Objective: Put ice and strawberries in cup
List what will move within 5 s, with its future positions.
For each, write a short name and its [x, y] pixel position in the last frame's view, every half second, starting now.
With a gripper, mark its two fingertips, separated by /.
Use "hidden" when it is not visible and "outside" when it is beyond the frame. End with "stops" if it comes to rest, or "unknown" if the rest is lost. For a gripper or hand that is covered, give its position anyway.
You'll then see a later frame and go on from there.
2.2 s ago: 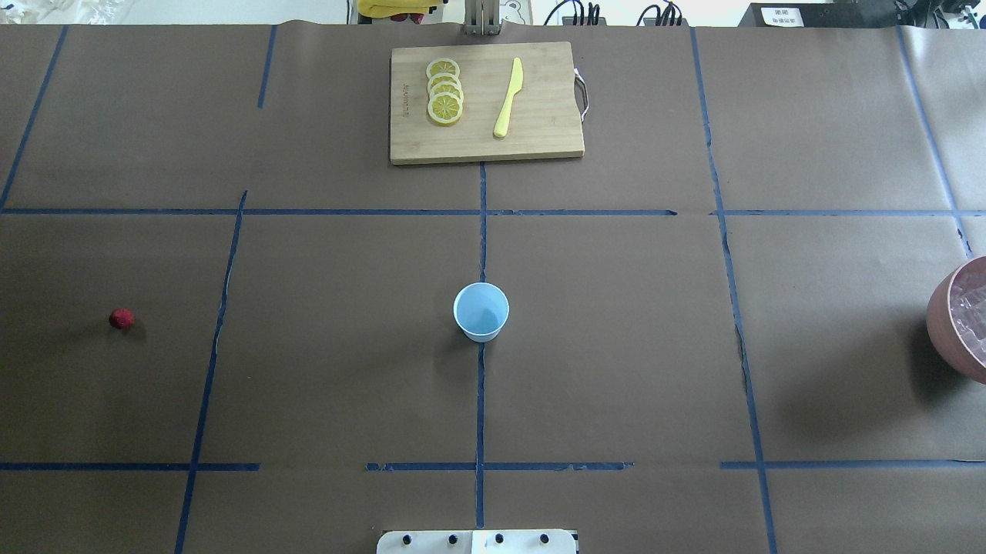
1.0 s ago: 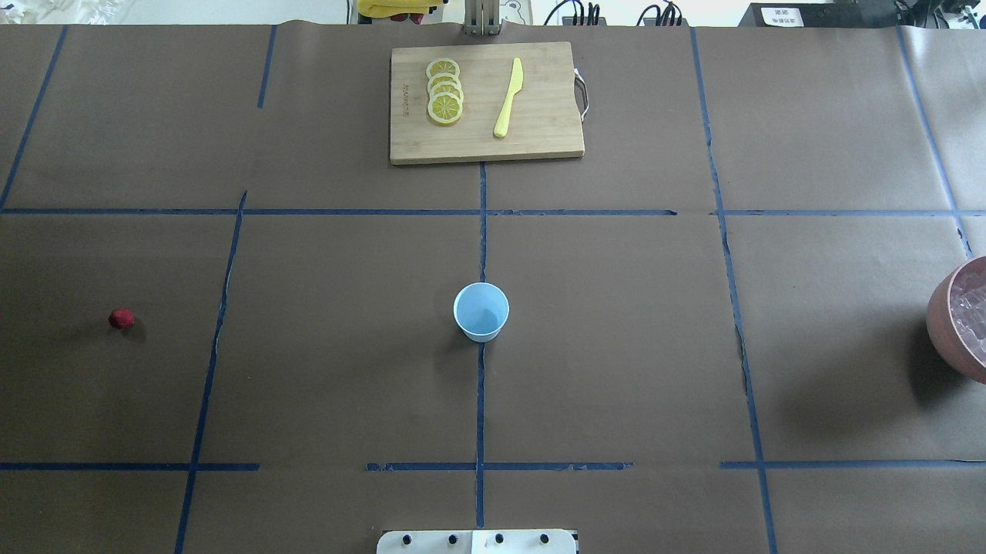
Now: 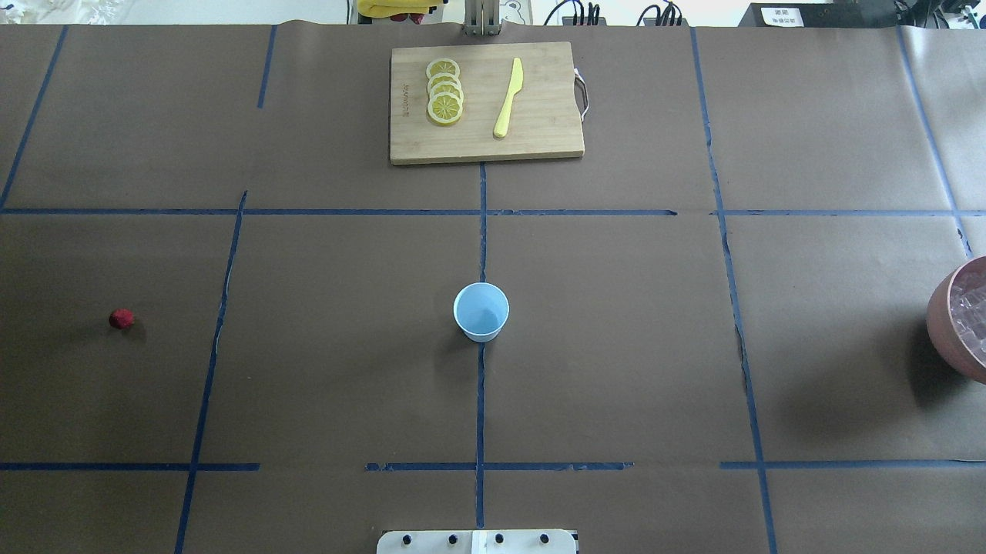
clear ice cube: hidden hidden hidden hidden [954, 231] [843, 214] [683, 239] [595, 263] hidden hidden hidden
right gripper: outside outside outside outside [952, 226]/[958, 234] [839, 209]/[848, 216] [677, 235]/[691, 238] [550, 273]/[567, 274] [480, 297]/[497, 298] [469, 305]/[488, 307] [469, 302]/[499, 305]

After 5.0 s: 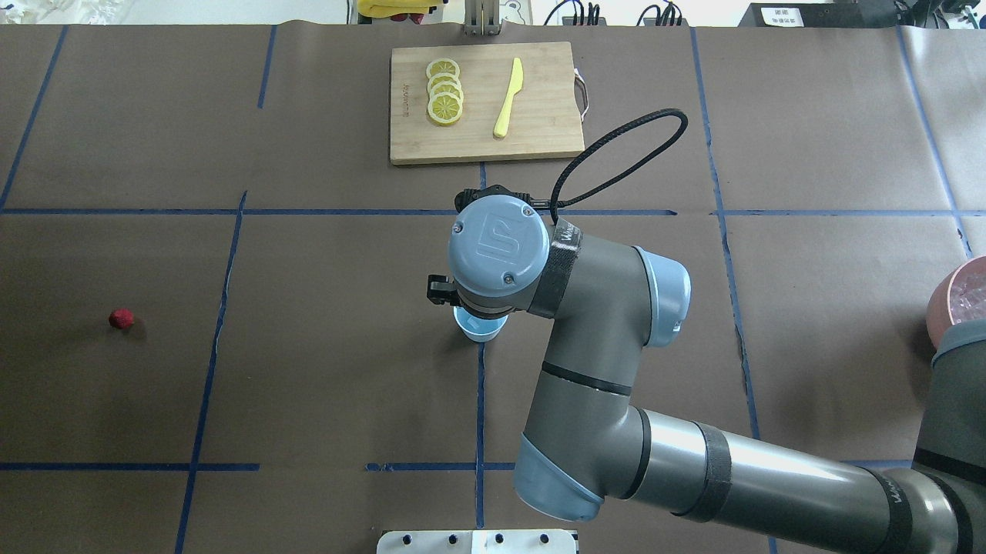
right gripper: [464, 305]/[493, 308] [517, 277]/[551, 276] [582, 250]/[619, 245] [786, 244]/[802, 243] [894, 254]/[910, 260] outside outside outside outside outside outside

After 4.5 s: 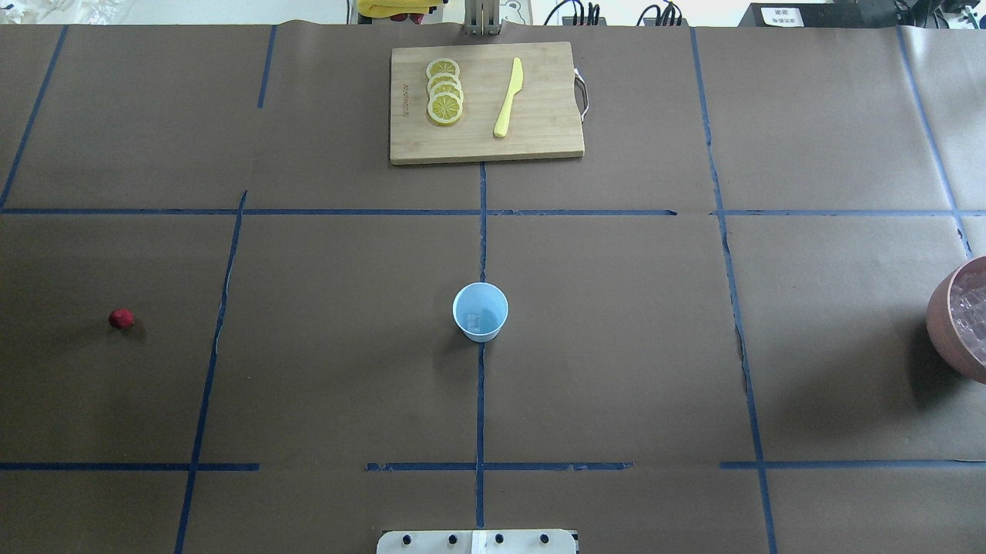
clear ice cube: hidden hidden hidden [978, 309] [920, 285] [774, 283] [599, 287] [499, 291] hidden hidden hidden
right gripper: outside outside outside [980, 303]/[981, 314] [916, 280]/[925, 289] [766, 280]/[782, 285] [588, 286]/[610, 289] [487, 288]/[511, 292] [472, 297]/[495, 300] [468, 305]/[490, 309] [465, 303]/[495, 307]

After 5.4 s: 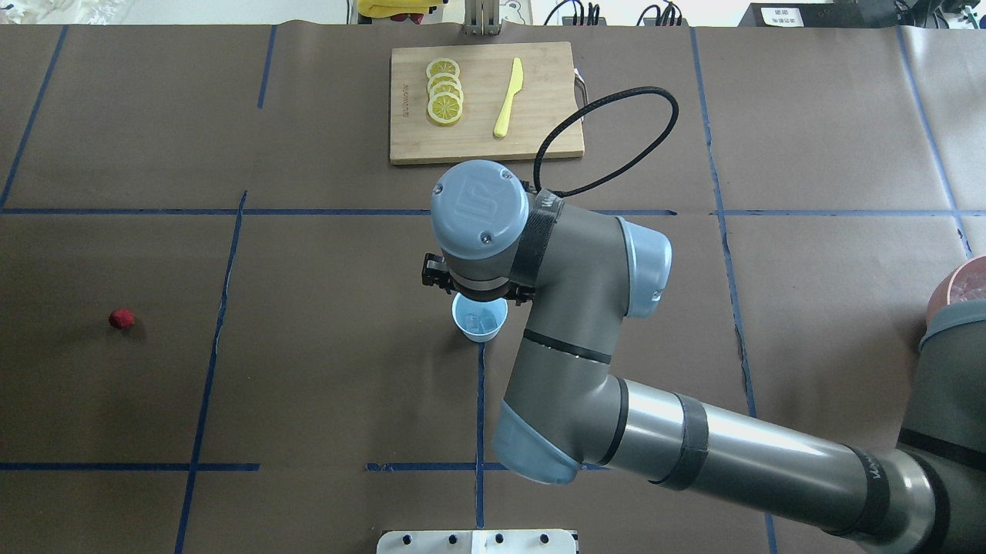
right gripper: [459, 292]/[502, 299] [589, 251]/[641, 248] [779, 232]/[800, 222] [918, 253]/[932, 254] [972, 275]/[984, 283] outside outside outside outside outside outside

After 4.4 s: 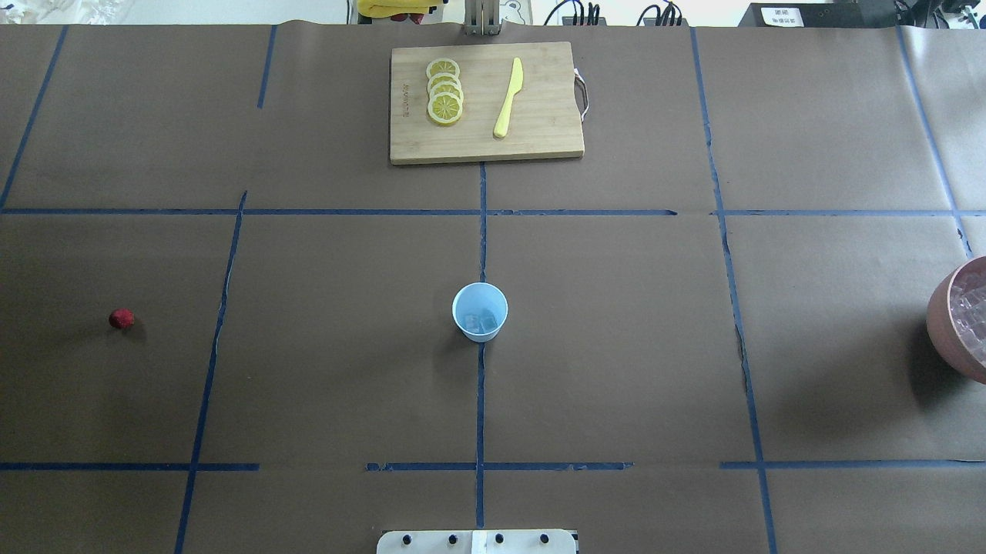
clear ice cube: hidden hidden [840, 265] [744, 271] [577, 284] [499, 298] [478, 306] hidden [479, 312] stops
right gripper: outside outside [835, 260]/[846, 266] [737, 268]/[753, 273] [566, 282]/[589, 285] [488, 294]/[510, 297] [467, 301]/[489, 304] [464, 308]/[489, 311] [457, 306]/[497, 312] [487, 275]/[546, 278] [505, 255]/[576, 257]

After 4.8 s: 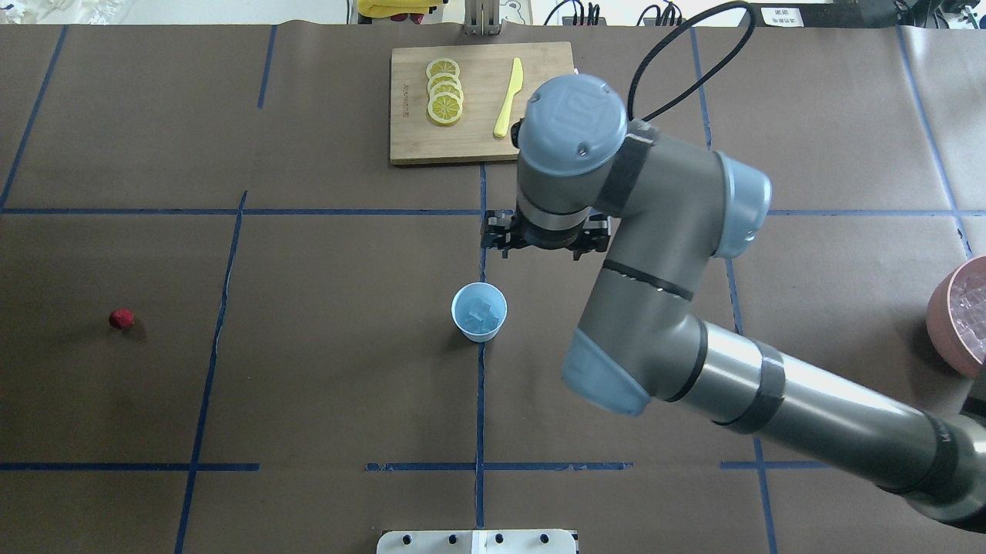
red strawberry: [122, 319] [122, 319] [122, 319] [122, 319] [122, 319] [122, 319] [122, 319] [122, 319] [122, 319] [122, 319] [155, 300]
left gripper: outside outside outside outside [23, 245]/[6, 245] [73, 280]/[48, 277] [119, 318]/[93, 312] [135, 319]/[103, 315] [148, 317]/[111, 316] [136, 320]/[115, 318] [167, 301]/[147, 299]

